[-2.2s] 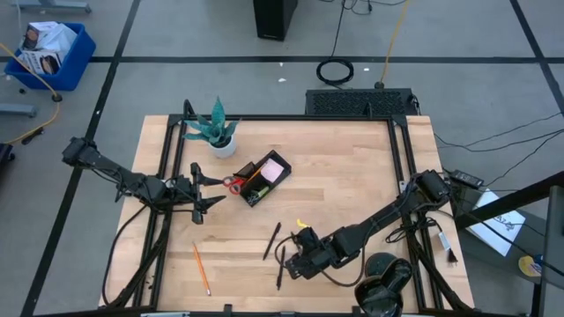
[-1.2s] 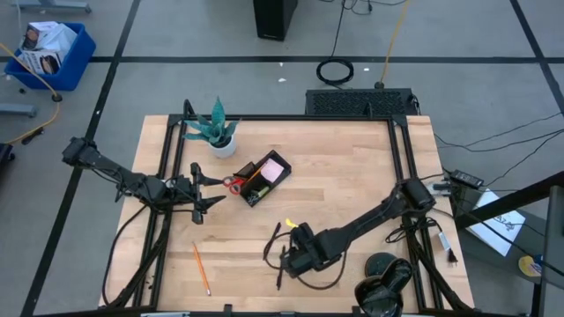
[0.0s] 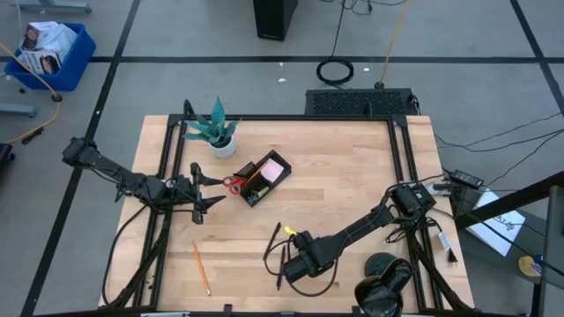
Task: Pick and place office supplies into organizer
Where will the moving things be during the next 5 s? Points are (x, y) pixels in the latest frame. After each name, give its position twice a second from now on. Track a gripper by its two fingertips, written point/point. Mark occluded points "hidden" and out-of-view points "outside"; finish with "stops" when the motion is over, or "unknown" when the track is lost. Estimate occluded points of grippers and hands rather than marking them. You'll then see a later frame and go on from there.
black pen: hidden hidden hidden (293, 235) (288, 227) (260, 220) (251, 203) (248, 202) (243, 201) stops
robot's right gripper: (305, 263)/(315, 258) (306, 260)/(313, 257) (308, 257)/(309, 256) (302, 246)/(303, 245) (296, 234)/(298, 232) (267, 224)/(268, 222) (260, 205)/(261, 203) (256, 203)/(257, 201) (251, 203)/(251, 201) (241, 202)/(242, 201) (241, 202)/(242, 200)

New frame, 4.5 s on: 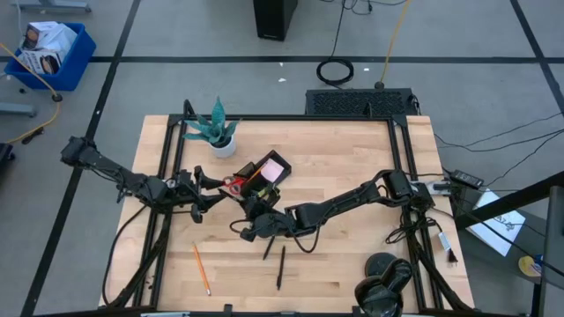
black pen: (238, 200) (239, 200) (240, 200) (240, 199) (240, 195) (237, 182) (231, 163) (235, 165) (241, 171) (242, 174) (244, 176)
robot's left gripper: (227, 183)/(227, 195) (230, 183)/(231, 195) (231, 188)/(231, 195) (231, 191)/(231, 192) (231, 187)/(231, 188) (231, 178)/(231, 180) (228, 158)/(229, 160) (236, 158)/(237, 160) (240, 160)/(242, 165) (241, 170)/(239, 181) (240, 178)/(235, 188)
robot's right gripper: (241, 202)/(242, 201) (241, 202)/(242, 200) (241, 202)/(242, 200) (241, 202)/(243, 200) (242, 203)/(244, 200) (252, 204)/(260, 190) (262, 207)/(271, 192) (264, 206)/(273, 192) (263, 206)/(273, 192) (266, 213)/(273, 198) (272, 257)/(273, 239)

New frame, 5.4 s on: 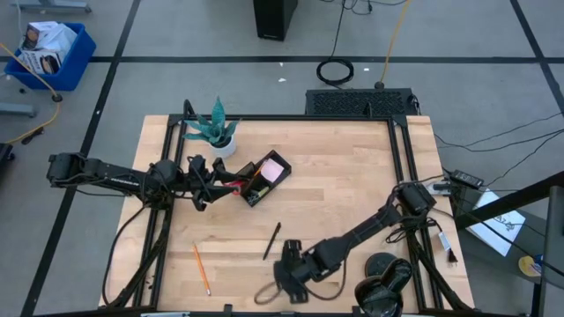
black pen: hidden hidden hidden (281, 268) (281, 268) (285, 266) (288, 267) (290, 267) stops
robot's left gripper: (240, 178)/(235, 189) (240, 179)/(235, 189) (242, 185)/(238, 195) (242, 190)/(238, 200) (242, 190)/(238, 200) (243, 189)/(239, 199) stops
robot's right gripper: (283, 286)/(282, 266) (284, 279)/(276, 263) (296, 272)/(284, 259) (291, 267)/(276, 258) (281, 269)/(267, 258) (274, 257)/(265, 242) (278, 254)/(268, 240) (278, 251)/(272, 235) (288, 259)/(277, 247) (297, 269)/(285, 260) (300, 265)/(291, 259)

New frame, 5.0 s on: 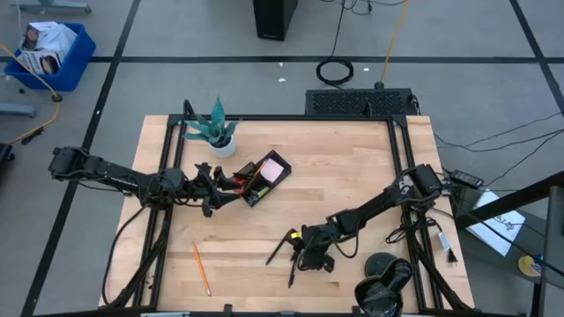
black pen: (293, 267) (294, 265) (284, 249) (273, 233) (270, 203) (261, 180) (261, 180) (261, 180) (261, 180) (260, 180) (252, 173)
robot's left gripper: (243, 186)/(241, 196) (243, 186)/(241, 195) (243, 186)/(241, 195) (242, 183)/(240, 194) (237, 184)/(235, 199) (239, 173)/(239, 188) (256, 168)/(257, 183) (260, 173)/(261, 182) (261, 176)/(261, 179) (262, 175)/(262, 176) (256, 166)/(256, 167)
robot's right gripper: (300, 265)/(291, 259) (297, 259)/(295, 258) (289, 258)/(288, 257) (277, 248)/(276, 246) (268, 204)/(268, 202) (264, 181)/(264, 180) (264, 181)/(264, 180) (264, 182)/(264, 180) (264, 183)/(264, 181) (272, 180)/(274, 172) (279, 184)/(282, 175)

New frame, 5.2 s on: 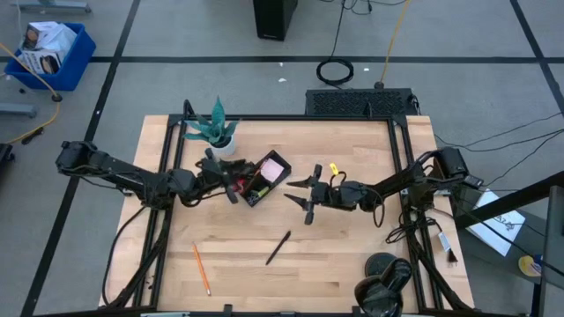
robot's left gripper: (247, 161)/(248, 163) (241, 159)/(242, 161) (248, 164)/(250, 166) (252, 161)/(259, 171) (255, 171)/(259, 183) (256, 195)/(253, 205) (254, 204)/(250, 215) (253, 205)/(249, 217) (253, 205)/(250, 216) (253, 204)/(251, 216) (250, 211)/(251, 219)
robot's right gripper: (284, 192)/(286, 182) (285, 194)/(287, 184) (285, 194)/(287, 184) (285, 196)/(287, 186) (287, 222)/(285, 213) (292, 237)/(288, 229) (288, 241)/(283, 233) (289, 237)/(284, 230) (289, 237)/(289, 236) (288, 238)/(287, 237) (284, 237)/(284, 236)

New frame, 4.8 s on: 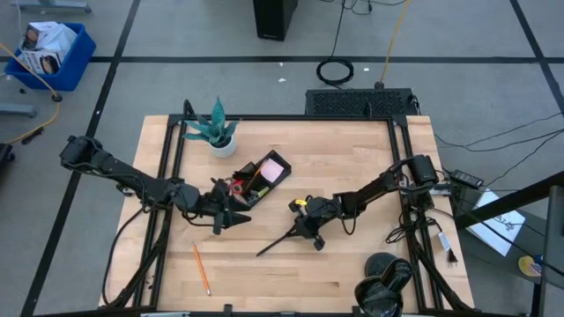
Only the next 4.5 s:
black pen: (274, 243) (269, 240) (263, 237) (259, 234) (259, 234) (261, 230) (264, 224) (266, 219) stops
robot's left gripper: (252, 208)/(251, 218) (249, 217)/(252, 221) (250, 229)/(254, 230) (253, 237)/(257, 238) (252, 242)/(255, 243) (253, 243)/(254, 243) (255, 240)/(255, 240) (260, 229)/(260, 230) (261, 224)/(261, 225) (261, 223)/(261, 225)
robot's right gripper: (286, 236)/(286, 235) (281, 231)/(280, 231) (275, 228)/(274, 227) (274, 226)/(274, 225) (275, 225)/(275, 225) (274, 225)/(274, 224) (274, 223)/(273, 218) (286, 231)/(283, 218) (297, 210)/(296, 199) (280, 211)/(278, 199)

